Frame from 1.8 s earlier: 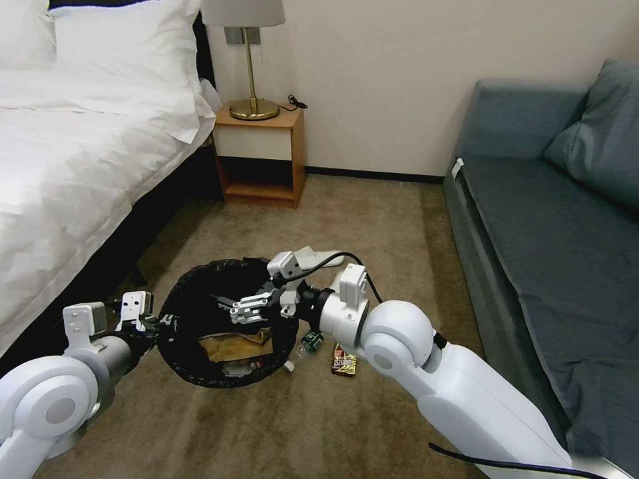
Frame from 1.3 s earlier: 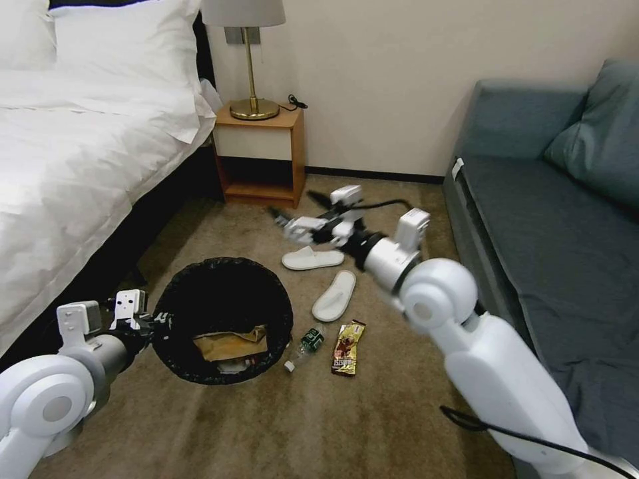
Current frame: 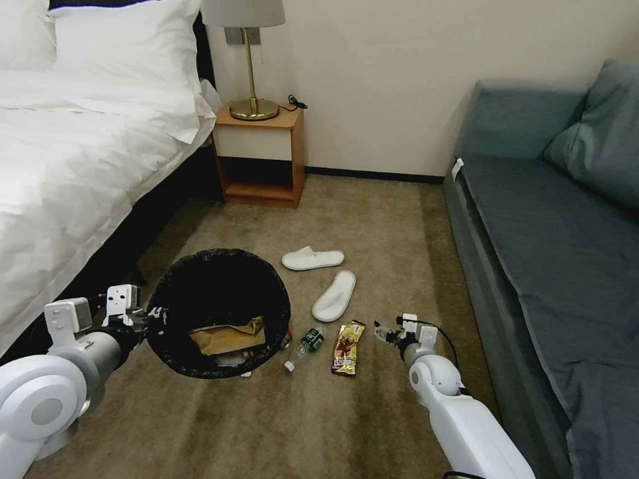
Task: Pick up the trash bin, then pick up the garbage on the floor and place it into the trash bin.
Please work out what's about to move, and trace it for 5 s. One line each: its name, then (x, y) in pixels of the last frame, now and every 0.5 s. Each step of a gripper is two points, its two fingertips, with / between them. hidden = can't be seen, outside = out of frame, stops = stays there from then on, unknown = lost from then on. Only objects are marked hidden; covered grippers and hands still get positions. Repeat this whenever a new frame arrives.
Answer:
black lined trash bin: (219, 313) (219, 314) (220, 315) (220, 315) (220, 315) (220, 315) (220, 315) (222, 316) (227, 321) (232, 326) (232, 326)
yellow snack wrapper: (347, 348) (347, 348) (347, 348) (347, 348) (347, 347) (346, 346) (347, 337) (368, 291) (321, 265) (273, 239) (252, 263)
brown paper bag: (228, 337) (229, 338) (230, 339) (230, 339) (230, 339) (230, 339) (230, 339) (232, 339) (236, 344) (241, 349) (242, 349)
robot's left gripper: (169, 306)/(171, 306) (172, 306)/(173, 306) (171, 306)/(172, 306) (172, 307)/(173, 307) (172, 307)/(173, 307) (172, 307)/(173, 307) (173, 307)/(174, 307) (174, 306)/(175, 306) (180, 310)/(181, 310) (186, 313)/(187, 313) (189, 315)/(190, 315)
robot's right gripper: (406, 324)/(375, 319) (386, 338)/(356, 335) (377, 351)/(347, 349) (360, 351)/(331, 352) (361, 359)/(333, 359) (349, 357)/(336, 357) (346, 350)/(345, 350) (367, 305)/(366, 305) (348, 239)/(348, 239) (276, 259)/(276, 259) (241, 300)/(241, 300)

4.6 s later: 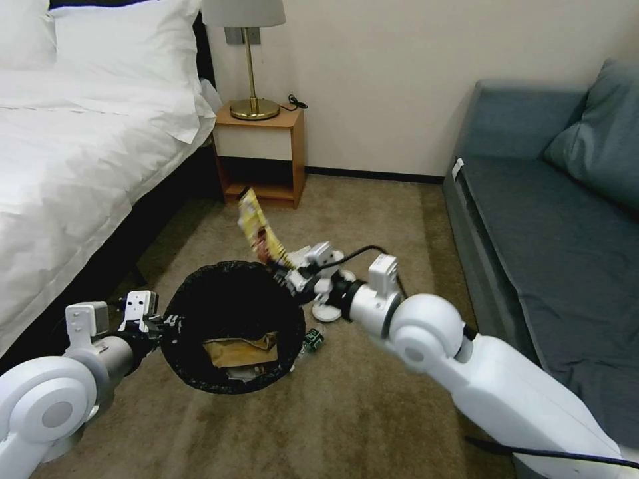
black lined trash bin: (233, 327) (232, 326) (232, 325) (232, 323) (218, 305) (205, 287) (191, 272) (179, 267) stops
yellow snack wrapper: (264, 234) (249, 270) (235, 307) (221, 343) (208, 328) (196, 313) (184, 300) (173, 295) (172, 296) (173, 299) (175, 301)
plastic bottle with green label: (307, 347) (307, 347) (307, 347) (307, 347) (307, 347) (307, 347) (307, 348) (308, 352) (308, 363) (308, 376) (308, 387)
crushed red can: hidden hidden hidden hidden hidden hidden (281, 331) (281, 335) (280, 345) (279, 357) (278, 367)
brown paper bag: (242, 350) (242, 348) (242, 346) (243, 344) (232, 326) (220, 308) (210, 293) (200, 288) stops
robot's left gripper: (187, 314)/(188, 314) (189, 315)/(190, 315) (189, 314)/(190, 314) (183, 311)/(184, 311) (166, 301)/(167, 301) (152, 286)/(153, 286) (132, 267)/(133, 267) (123, 265)/(124, 265) (123, 268)/(124, 268) stops
robot's right gripper: (265, 270)/(265, 270) (241, 302)/(241, 302) (246, 291)/(223, 310) (264, 244)/(220, 271) (347, 175)/(305, 184) (415, 220)/(375, 226) (425, 254)/(385, 264) (424, 272)/(384, 283) (415, 287)/(376, 299) (412, 293)/(373, 305) (408, 299)/(370, 311)

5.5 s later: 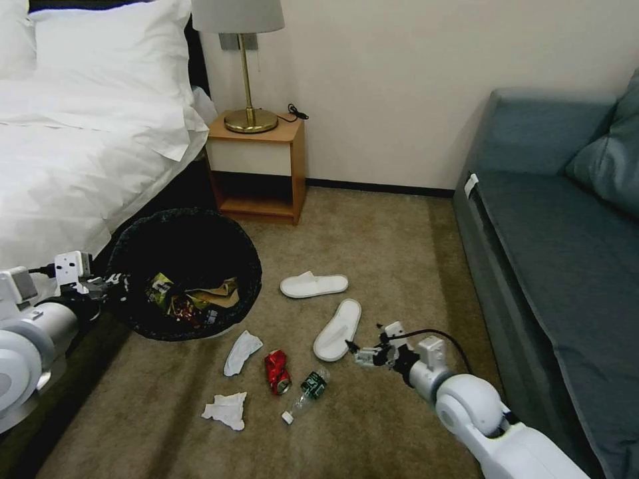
black lined trash bin: (184, 274) (190, 280) (197, 283) (199, 284) (199, 284) (200, 284) (201, 284) (202, 285) (204, 287) (205, 289) (209, 293)
yellow snack wrapper: (180, 302) (186, 307) (193, 310) (195, 312) (196, 311) (197, 312) (197, 312) (198, 313) (200, 315) (202, 317) (206, 321)
plastic bottle with green label: (309, 393) (309, 393) (309, 393) (309, 393) (308, 394) (308, 396) (307, 398) (308, 394) (316, 363) (324, 333) (326, 293)
crushed red can: (278, 372) (278, 372) (278, 372) (278, 372) (278, 372) (278, 372) (278, 371) (278, 370) (279, 366) (280, 362) (281, 359)
brown paper bag: (206, 294) (211, 300) (217, 304) (218, 304) (219, 304) (219, 304) (220, 304) (221, 305) (223, 307) (225, 309) (229, 314)
robot's left gripper: (131, 272)/(132, 271) (138, 275)/(139, 275) (145, 279)/(146, 279) (147, 281)/(148, 280) (146, 280)/(147, 280) (150, 282)/(151, 281) (150, 281)/(151, 281) (151, 281)/(152, 281) (151, 282)/(153, 282) (153, 282)/(154, 281) (158, 291)/(159, 291)
robot's right gripper: (381, 325)/(348, 339) (347, 342)/(323, 362) (324, 351)/(306, 377) (319, 365)/(302, 392) (310, 366)/(297, 396) (315, 376)/(308, 410) (322, 390)/(319, 426) (323, 385)/(318, 418) (318, 387)/(314, 408) (318, 374)/(315, 382) (347, 291)/(341, 298)

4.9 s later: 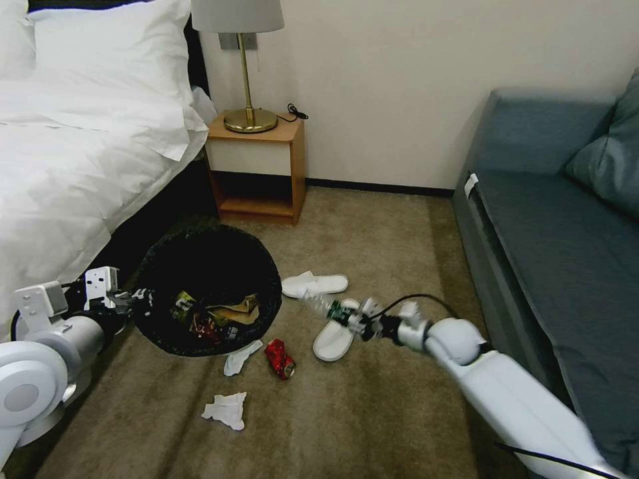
black lined trash bin: (207, 290) (219, 302) (229, 311) (228, 308) (228, 306) (227, 303) (217, 296) (207, 286) (202, 275) (201, 270) (198, 268)
yellow snack wrapper: (204, 319) (213, 329) (221, 337) (221, 334) hidden hidden hidden hidden hidden hidden hidden
plastic bottle with green label: (330, 308) (307, 232) (278, 183) (239, 243) (244, 290) (250, 337) (241, 329) (234, 319) (232, 308) (231, 304) (229, 301)
brown paper bag: (227, 311) (236, 323) (244, 331) (243, 328) (242, 326) (241, 323) (231, 316) (222, 307) (219, 297) (217, 292) (215, 290)
robot's left gripper: (156, 287)/(157, 287) (171, 300)/(172, 300) (182, 303)/(183, 303) (181, 301)/(182, 300) (180, 297)/(181, 297) (178, 297)/(179, 297) (169, 293)/(170, 293) (155, 282)/(156, 282) (150, 272)/(151, 272) (148, 268)/(149, 268) (148, 266)/(150, 265)
robot's right gripper: (339, 312)/(334, 320) (349, 227)/(342, 235) (288, 201)/(280, 212) (257, 251)/(249, 263) (264, 253)/(240, 290) (266, 227)/(234, 273) (340, 188)/(306, 207) (366, 270)/(341, 287) (362, 309)/(337, 327) (327, 330)/(303, 345) (320, 344)/(297, 361)

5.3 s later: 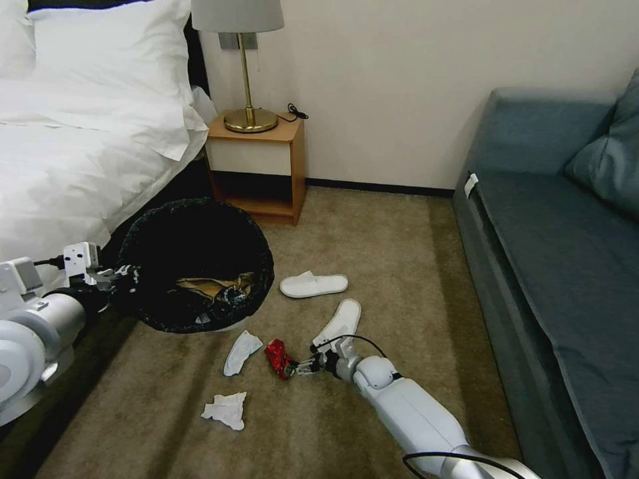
black lined trash bin: (196, 265) (198, 269) (200, 271) (200, 271) (201, 272) (204, 274) (206, 275) stops
plastic bottle with green label: (228, 299) (229, 302) (231, 304) (231, 304) (232, 305) (235, 307) stops
brown paper bag: (214, 287) (215, 290) (217, 291) (217, 292) (218, 293) (221, 294) (222, 295) stops
robot's left gripper: (143, 264)/(144, 264) (143, 266)/(144, 266) (146, 268)/(147, 268) (147, 269)/(148, 268) (150, 269)/(151, 269) (152, 270)/(154, 269) (154, 271)/(155, 271) stops
robot's right gripper: (313, 343)/(290, 362) (301, 347)/(278, 367) (295, 351)/(272, 370) (284, 360)/(272, 370) (284, 365)/(283, 366) (290, 363)/(290, 363) (296, 347)/(296, 347) (292, 349)/(291, 349) (295, 351)/(279, 361) (298, 356)/(272, 372) (297, 363)/(275, 378)

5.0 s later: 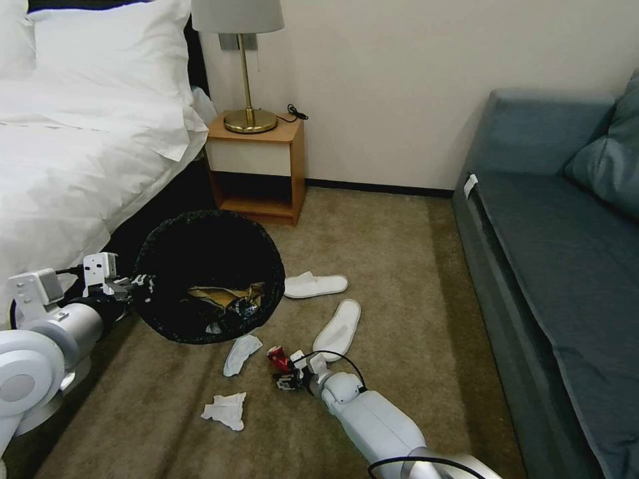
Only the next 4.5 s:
black lined trash bin: (209, 277) (209, 277) (209, 276) (211, 279) (215, 284) (217, 287) (220, 290) (224, 294) (218, 290) (210, 284)
plastic bottle with green label: (239, 310) (239, 310) (238, 309) (240, 312) (244, 317) (246, 321) (248, 325) (253, 329) (248, 324) (240, 317)
crushed red can: (283, 365) (282, 365) (295, 342) (332, 292) (380, 232) (316, 203) (257, 241) (247, 276) (242, 279) (236, 275)
brown paper bag: (226, 296) (226, 296) (225, 296) (227, 298) (231, 303) (233, 307) (235, 311) (240, 314) (235, 310) (227, 304)
robot's left gripper: (158, 272)/(159, 272) (157, 272)/(159, 272) (157, 271)/(158, 271) (154, 270)/(155, 269) (160, 274)/(161, 274) (169, 280)/(170, 280) (171, 283)/(172, 282) (176, 288)/(177, 287) (177, 290)/(178, 290) (164, 283)/(165, 283)
robot's right gripper: (297, 363)/(275, 378) (292, 365)/(280, 373) (298, 346)/(286, 354) (349, 318)/(335, 323) (396, 242)/(380, 246) (324, 194)/(307, 204) (256, 249)/(239, 265) (256, 249)/(227, 277) (262, 220)/(221, 252) (336, 158)/(296, 172)

